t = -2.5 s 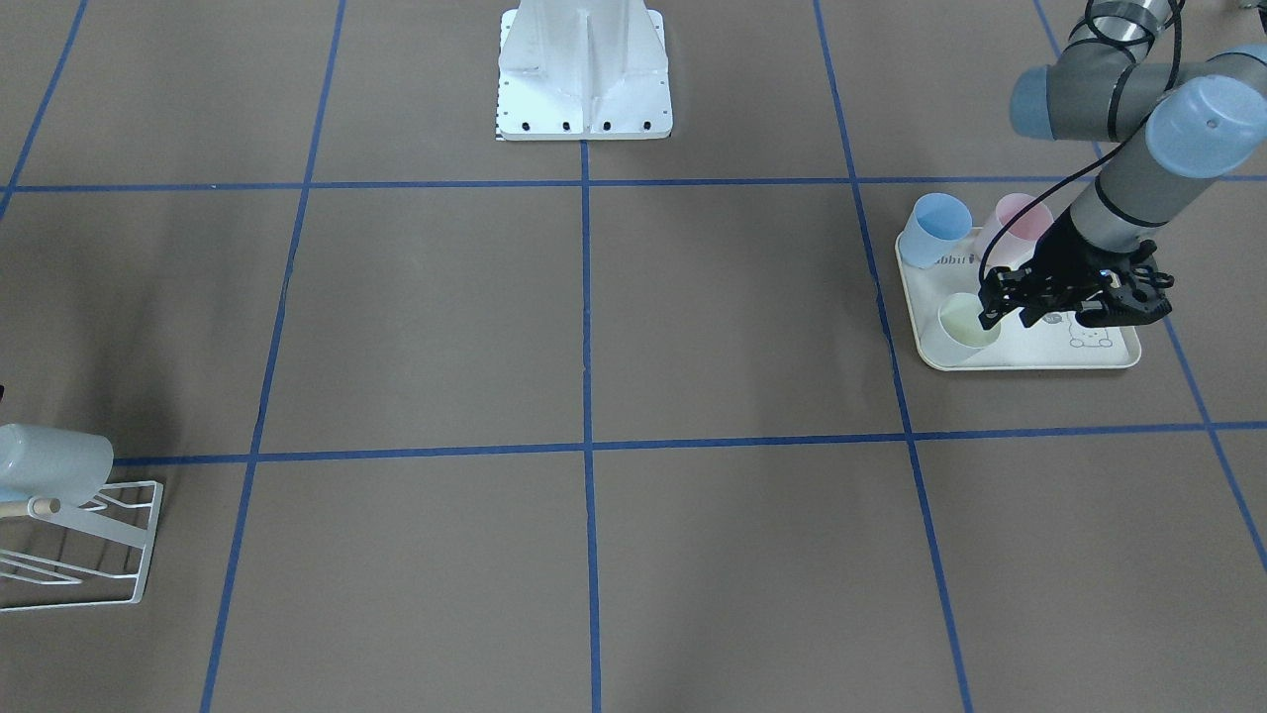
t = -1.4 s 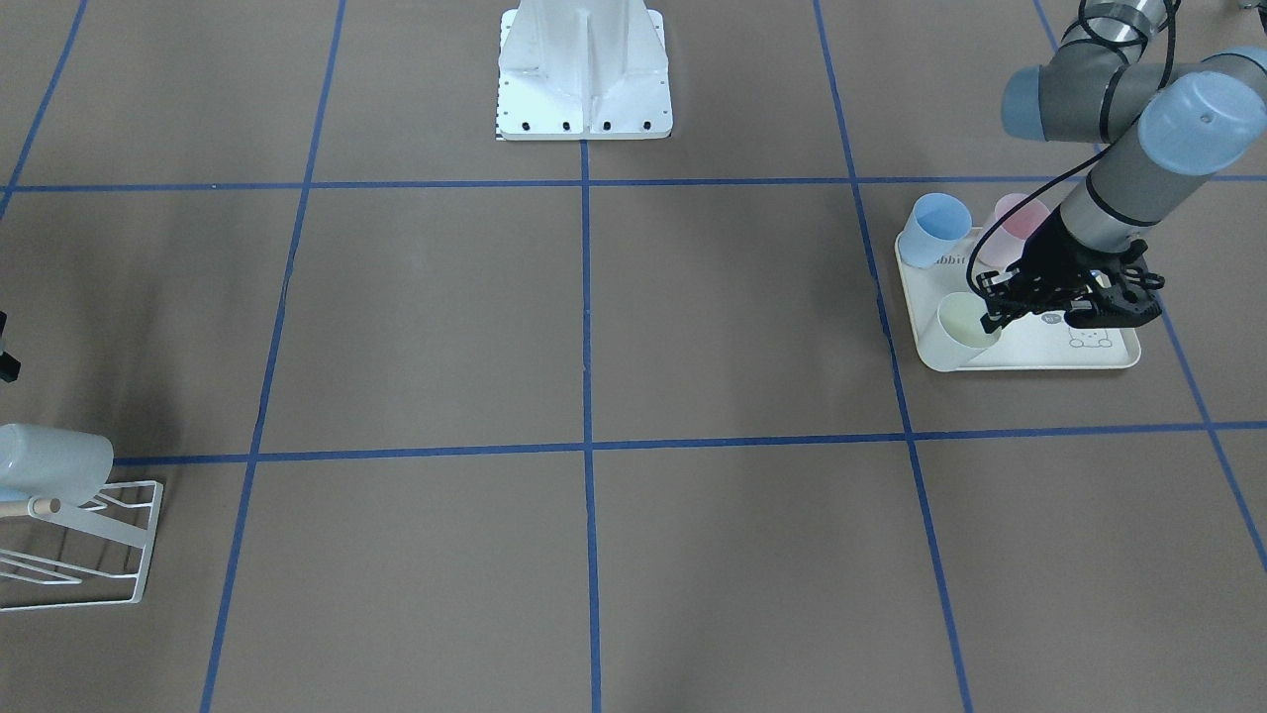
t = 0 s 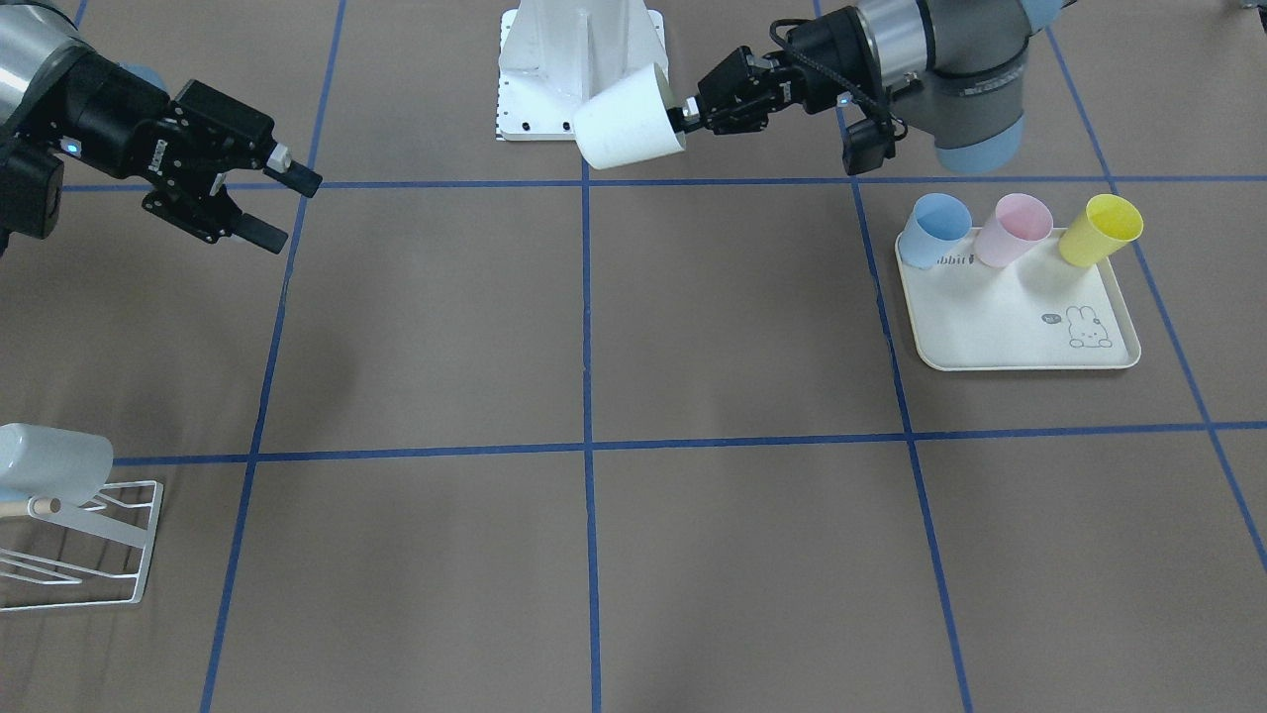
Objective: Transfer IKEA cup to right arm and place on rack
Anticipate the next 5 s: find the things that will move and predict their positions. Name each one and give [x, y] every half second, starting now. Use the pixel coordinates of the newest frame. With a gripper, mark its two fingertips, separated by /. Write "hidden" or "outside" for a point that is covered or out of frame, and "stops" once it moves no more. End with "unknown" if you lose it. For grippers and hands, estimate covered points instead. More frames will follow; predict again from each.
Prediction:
white cup: [628, 119] [606, 64] [590, 28] [584, 29] [577, 29] [568, 24] [563, 20] [554, 24] [544, 34] [517, 60] [372, 195]
robot's left gripper: [663, 132]/[663, 131] [617, 50]/[617, 49] [611, 47]/[612, 46] [618, 48]/[618, 47] [598, 44]/[598, 43] [590, 41]/[590, 39] [585, 35]/[585, 34] [582, 33]/[582, 31] [582, 37]/[585, 23] [654, 93]/[667, 44] [824, 215]/[820, 177]
robot's right gripper: [319, 195]/[285, 247] [379, 75]/[381, 150] outside/[466, 76] outside/[495, 66] outside/[526, 57] outside/[534, 56] outside/[537, 56] outside/[541, 52] outside/[543, 48] [500, 31]/[506, 87] [379, 171]/[365, 220]

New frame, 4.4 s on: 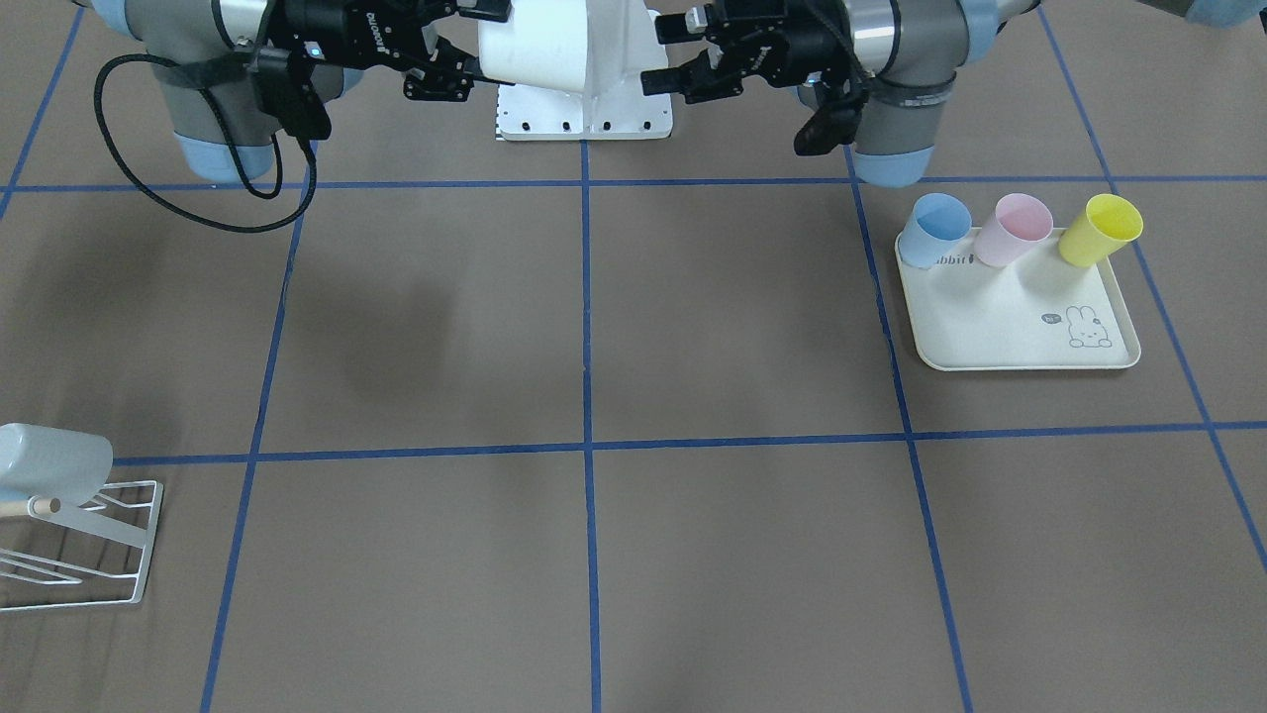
white cup: [535, 44] [390, 179] [293, 269] hidden hidden hidden hidden hidden hidden hidden hidden
robot's left gripper: [639, 81]/[652, 34] [800, 200]/[799, 161] [997, 296]/[972, 268] [1136, 335]/[1093, 314] [1239, 346]/[1179, 329] [1257, 331]/[1194, 318] stops
robot's right gripper: [509, 19]/[516, 75] [397, 156]/[385, 206] [212, 267]/[179, 306] outside outside outside outside outside outside outside outside

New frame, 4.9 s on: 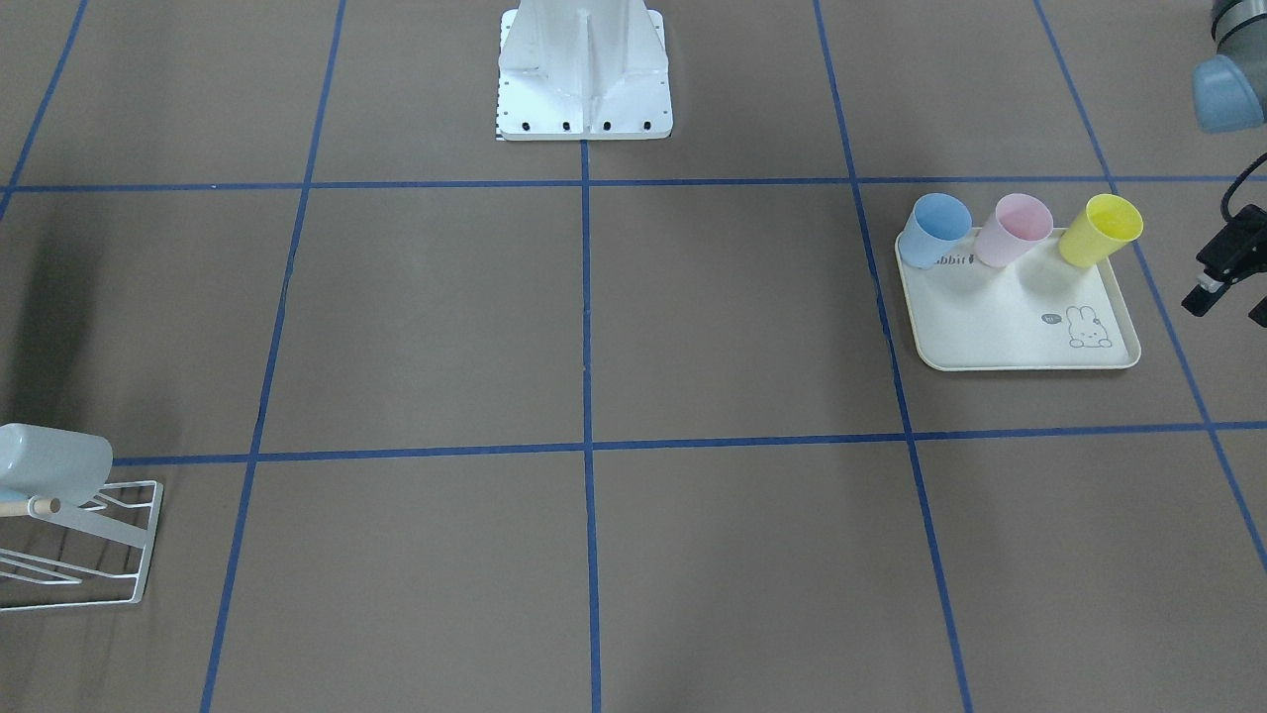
yellow cup: [1101, 230] [1101, 230] [1101, 230] [1101, 230] [1101, 230] [1101, 230] [1104, 231] [1112, 233] [1101, 249] [1070, 278] [860, 248]
robot's left gripper: [1256, 323]/[1194, 312] [1246, 321]/[1184, 310] [1216, 302]/[1153, 295] [1217, 241]/[1156, 239] [1207, 215]/[1149, 216] [1175, 217]/[1118, 217] [1150, 224]/[1109, 223] [1125, 227]/[1124, 227] [1156, 242]/[1154, 242] [1107, 273]/[1105, 273] [898, 259]/[897, 259]
robot's right gripper: outside outside outside outside outside outside outside outside outside outside [54, 279]/outside

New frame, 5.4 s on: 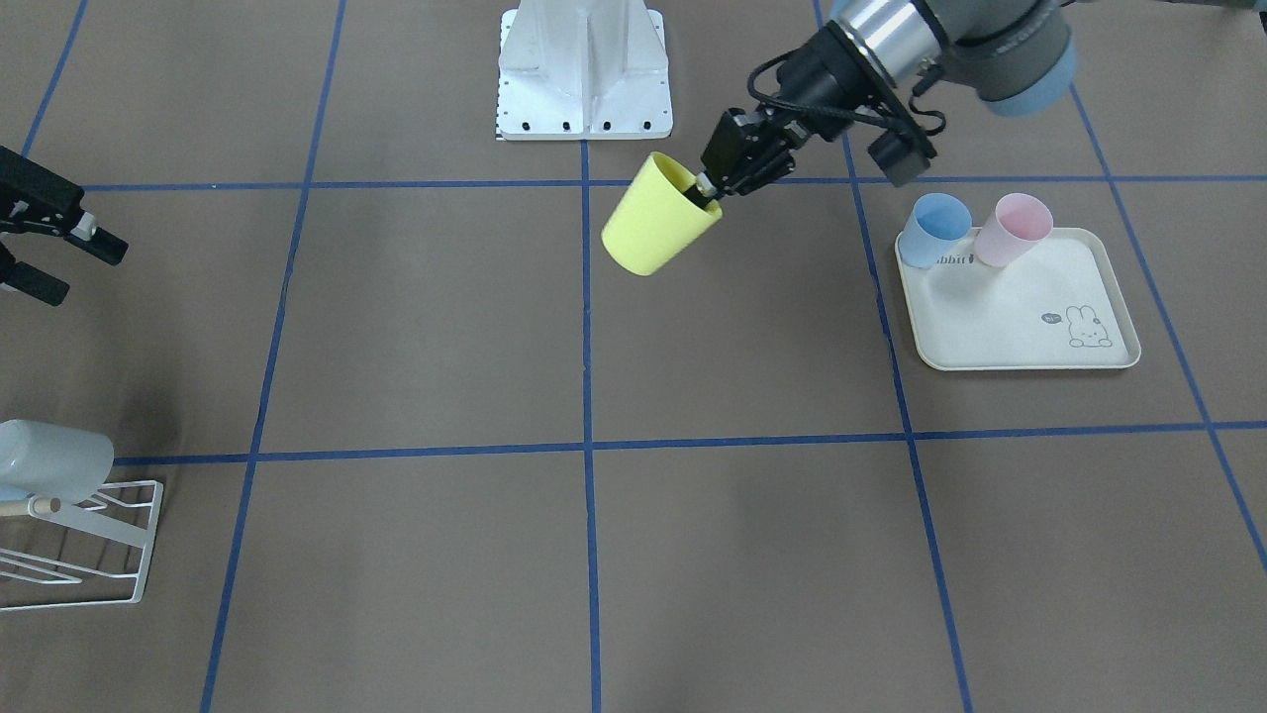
yellow cup: [659, 214] [611, 155] [563, 96] [540, 59] [527, 30] [527, 14] [525, 5] stops
robot's left gripper: [689, 214]/[687, 213] [587, 139]/[586, 138] [574, 103]/[574, 102] [558, 85]/[558, 83] [544, 37]/[544, 36] [542, 9]/[542, 7] outside outside outside outside [543, 13]/outside
robot's right gripper: [124, 258]/[68, 297] [240, 208]/[195, 256] [364, 123]/[337, 187] [445, 48]/[439, 122] [478, 1]/[480, 81] outside/[490, 66] outside/[500, 52] outside/[509, 46] outside/[513, 43] outside/[519, 36] outside/[519, 37]

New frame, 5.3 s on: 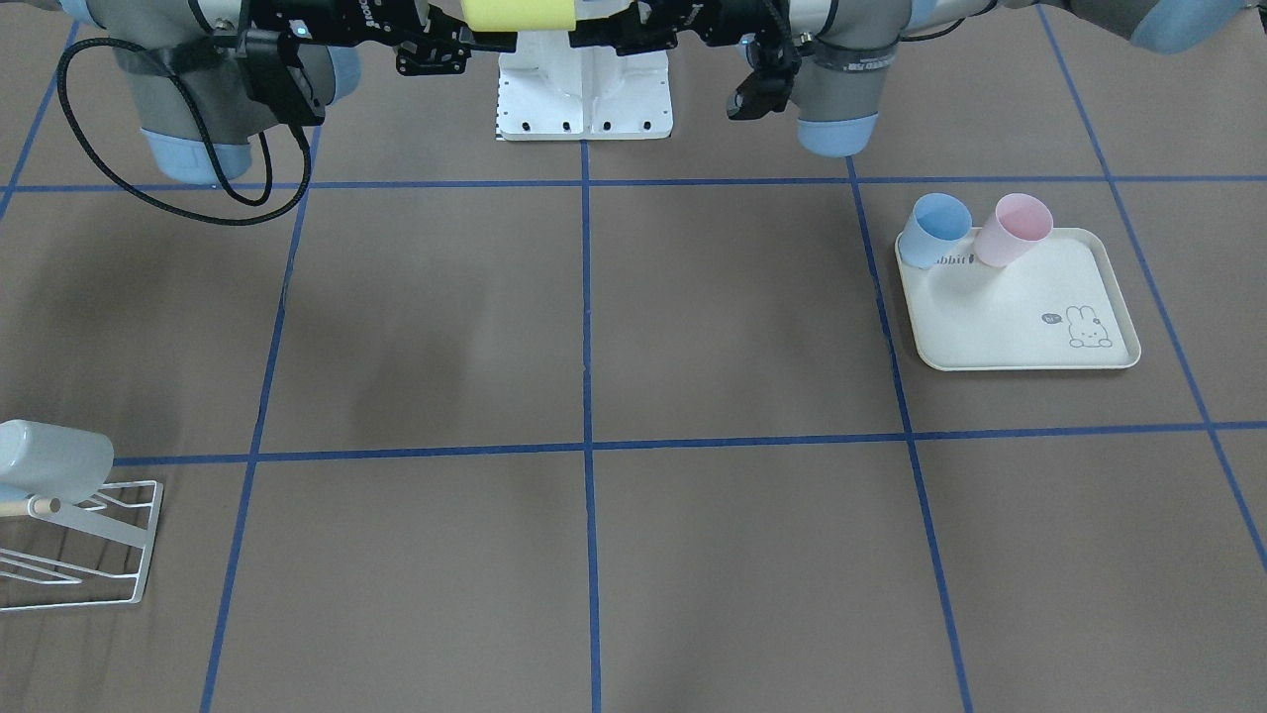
yellow cup: [519, 4] [430, 130] [341, 256] hidden hidden hidden hidden hidden [1, 555] [6, 557] [12, 563]
robot's left gripper: [571, 36]/outside [694, 161]/[708, 119] [820, 257]/[823, 227] [946, 314]/[923, 289] [1005, 328]/[972, 308] [1045, 332]/[1003, 317] [1080, 338]/[1025, 325] [1088, 321]/[1032, 308] [1088, 318]/[1032, 304] [1090, 315]/[1034, 301] [1145, 309]/[1085, 296]
robot's right gripper: outside/[516, 42] [466, 87]/[465, 141] [362, 247]/[342, 291] [223, 371]/[179, 403] [32, 470]/outside outside outside outside outside outside outside

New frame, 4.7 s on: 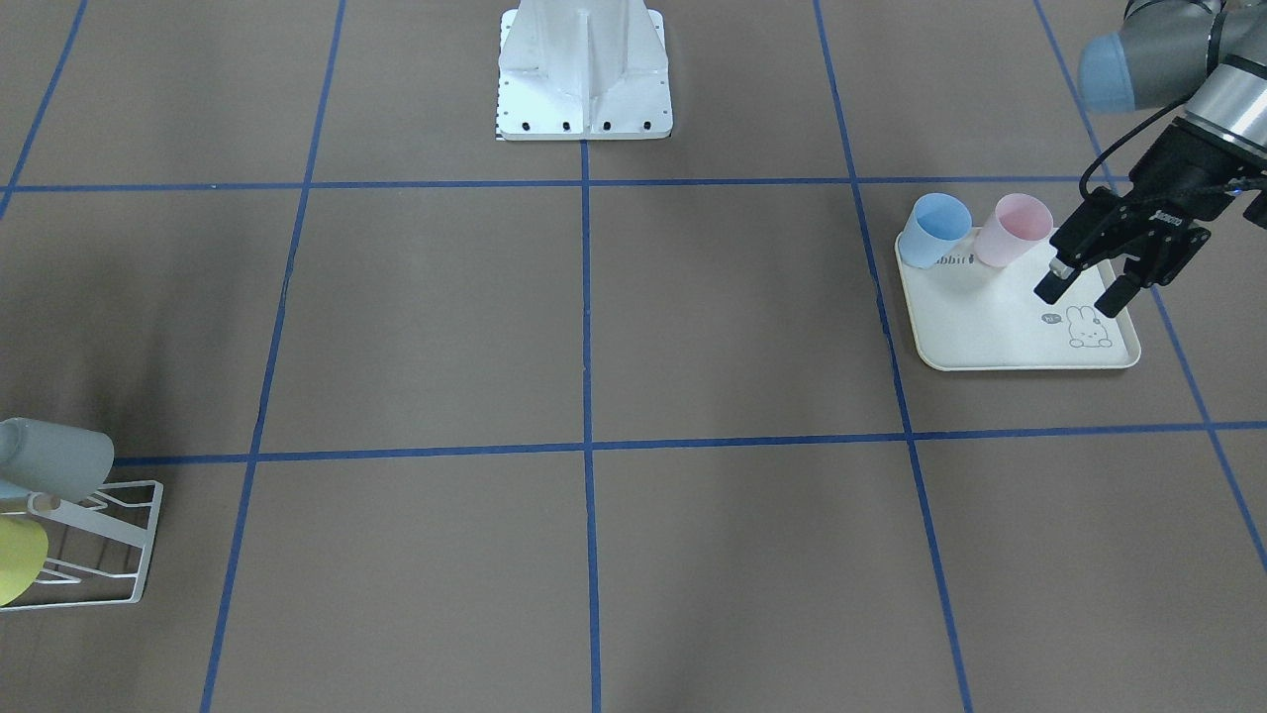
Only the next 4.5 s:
yellow cup: [8, 558] [14, 566] [21, 574] [26, 581] stops
pink cup: [1014, 230] [1014, 230] [1014, 230] [1014, 230] [1014, 230] [1026, 227] [1041, 224] [1056, 221] [940, 203] [806, 184]
robot's left gripper: [1102, 313]/[1046, 300] [1173, 294]/[1109, 283] [1191, 242]/[1126, 238] [1140, 226]/[1079, 225] [1098, 225]/[1038, 222] [1070, 230]/[1030, 228] [1040, 215]/[1037, 215] [1093, 208]/[1092, 208] [1019, 222]/[1018, 222] [804, 170]/[804, 169]
robot's right gripper: outside [2, 569]/outside outside outside outside outside outside [23, 333]/outside [141, 266]/[81, 298] [238, 167]/[200, 218]

